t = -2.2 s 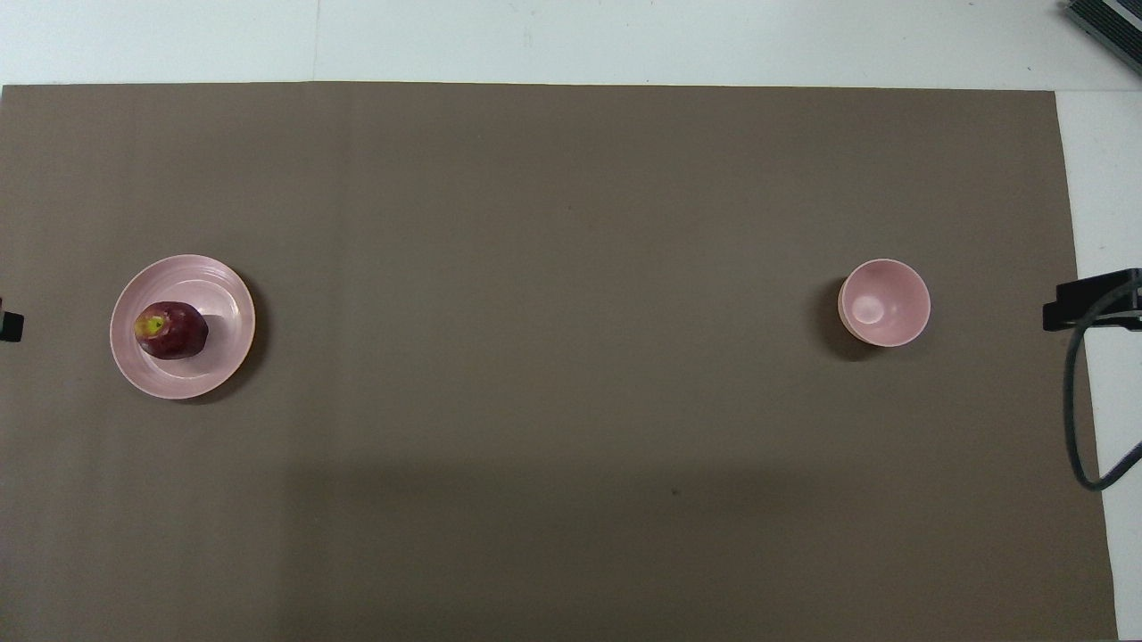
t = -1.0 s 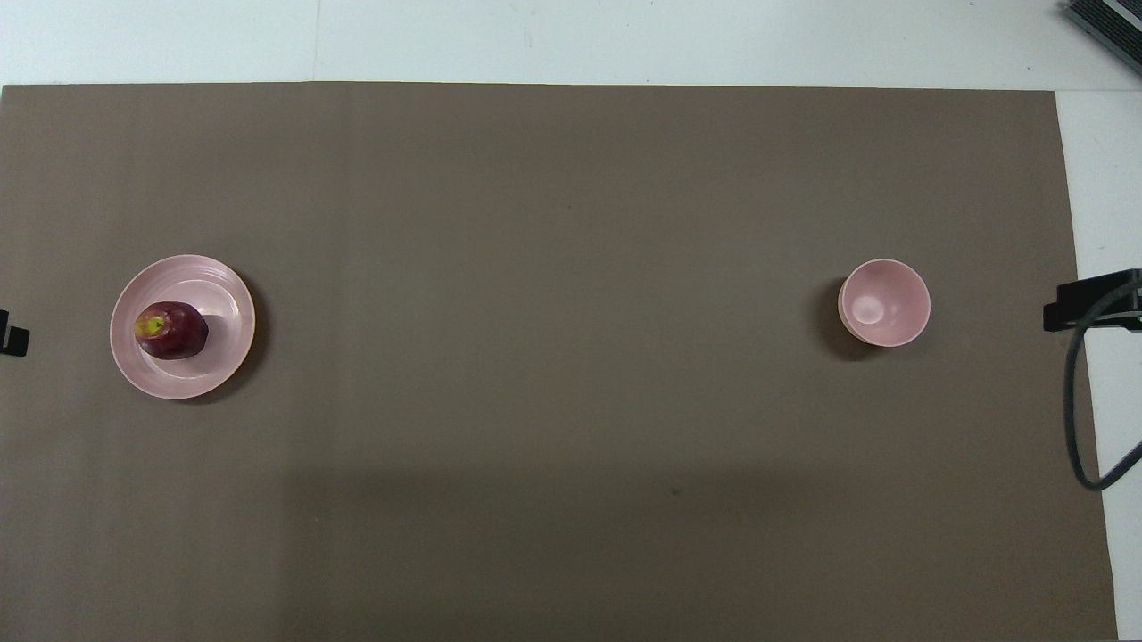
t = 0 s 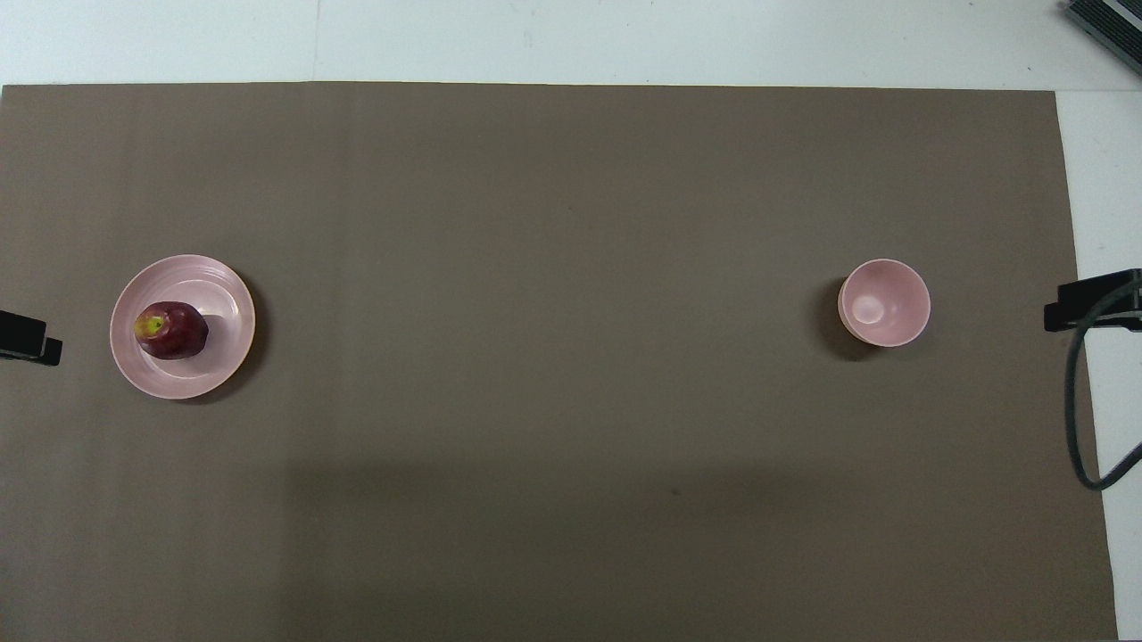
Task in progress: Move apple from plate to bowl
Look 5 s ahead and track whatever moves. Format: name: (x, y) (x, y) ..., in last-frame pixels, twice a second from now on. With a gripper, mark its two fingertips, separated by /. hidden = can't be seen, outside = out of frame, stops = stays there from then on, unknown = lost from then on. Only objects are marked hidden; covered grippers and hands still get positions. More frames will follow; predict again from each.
robot's left gripper: (50, 352)/outside (89, 354)/outside (147, 344)/(62, 345) (148, 338)/(70, 344) (189, 329)/(120, 335) (208, 334)/(142, 339) (213, 339)/(148, 344) (215, 336)/(150, 338) (208, 328)/(146, 330) (204, 330)/(153, 333) (208, 314)/(153, 317)

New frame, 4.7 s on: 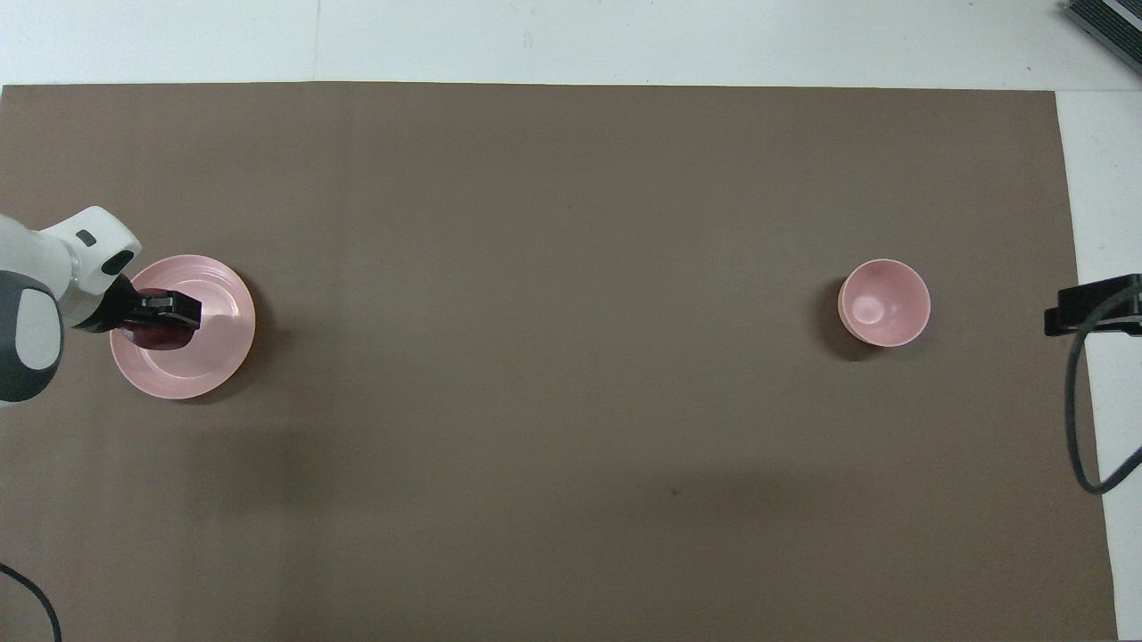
dark red apple: (159, 319) (211, 327) (265, 338) (333, 368) (418, 388) (530, 387) (629, 355) (670, 327) (695, 333) (745, 364) (787, 393)
robot's left gripper: (197, 322)/(144, 325) (240, 313)/(183, 314) (305, 333)/(245, 345) (357, 363)/(302, 390) (456, 367)/(409, 416) (555, 375)/(515, 441) (689, 322)/(669, 406) (711, 284)/(706, 369) (722, 285)/(725, 369) (791, 331)/(794, 420) (814, 347)/(817, 440)
robot's right gripper: outside/(1051, 322) outside/(1047, 326) (1052, 329)/(977, 328) (944, 307)/(896, 304) (858, 303)/(819, 300) (779, 313)/(746, 307) (756, 322)/(731, 292) (775, 347)/(761, 311) (762, 336)/(750, 296) (746, 330)/(728, 291) (751, 351)/(732, 316)

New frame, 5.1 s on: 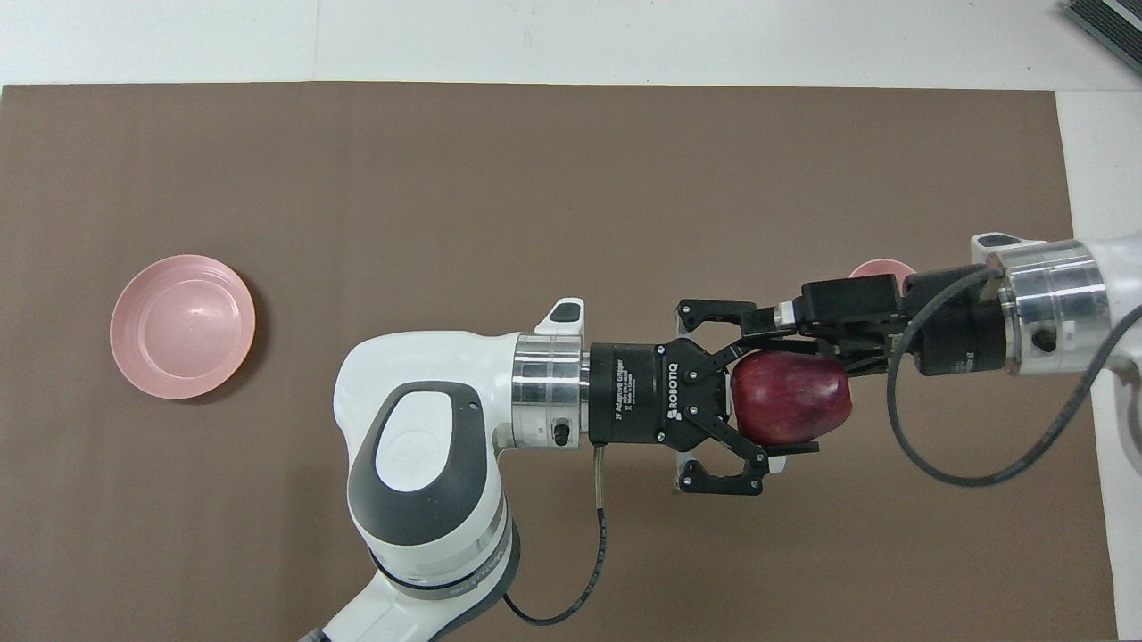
dark red apple: (790, 396) (785, 378) (787, 380) (788, 381) (795, 381) (842, 375) (931, 370) (922, 311) (911, 298) (903, 298) (893, 298)
robot's left gripper: (817, 350)/(820, 443) (806, 331)/(816, 421) (809, 331)/(819, 421) (811, 333)/(821, 423) (811, 333)/(822, 423) (802, 300)/(816, 417) (738, 278)/(738, 384) (700, 291)/(679, 384) (642, 316)/(590, 381) (514, 311)/(450, 352) (322, 308)/(247, 309)
robot's right gripper: (760, 356)/(742, 320) (774, 356)/(759, 316) (775, 372)/(758, 337) (778, 388)/(759, 358) (774, 386)/(758, 358) (823, 381)/(803, 352) (939, 379)/(893, 368) (946, 307)/(889, 316) (945, 294)/(889, 312) (931, 299)/(877, 316) (918, 298)/(866, 314)

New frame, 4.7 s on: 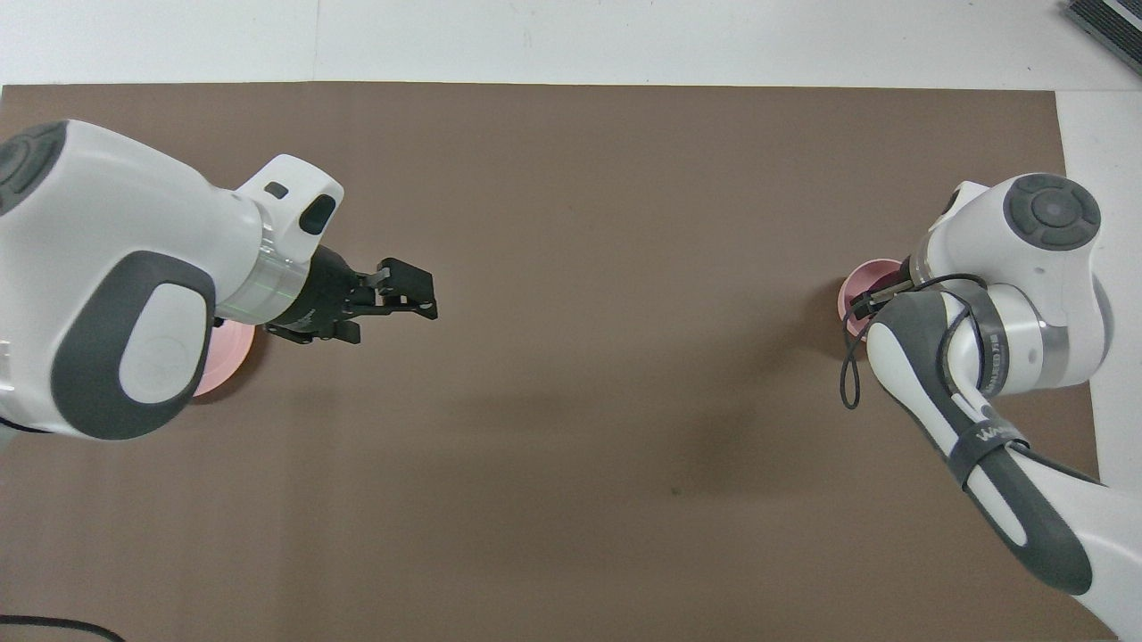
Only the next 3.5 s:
robot's left gripper: (427, 310)/(357, 332) (231, 307)/(148, 301) (120, 351)/(19, 347) (106, 351)/(4, 351) (119, 330)/(20, 330) (101, 310)/(1, 311) stops
robot's right gripper: (923, 297)/(870, 313) (917, 300)/(865, 315) (922, 298)/(860, 315) (944, 282)/(877, 299) (1031, 279)/(944, 283) outside/(1046, 339) outside/(1053, 350) outside/(1039, 346)

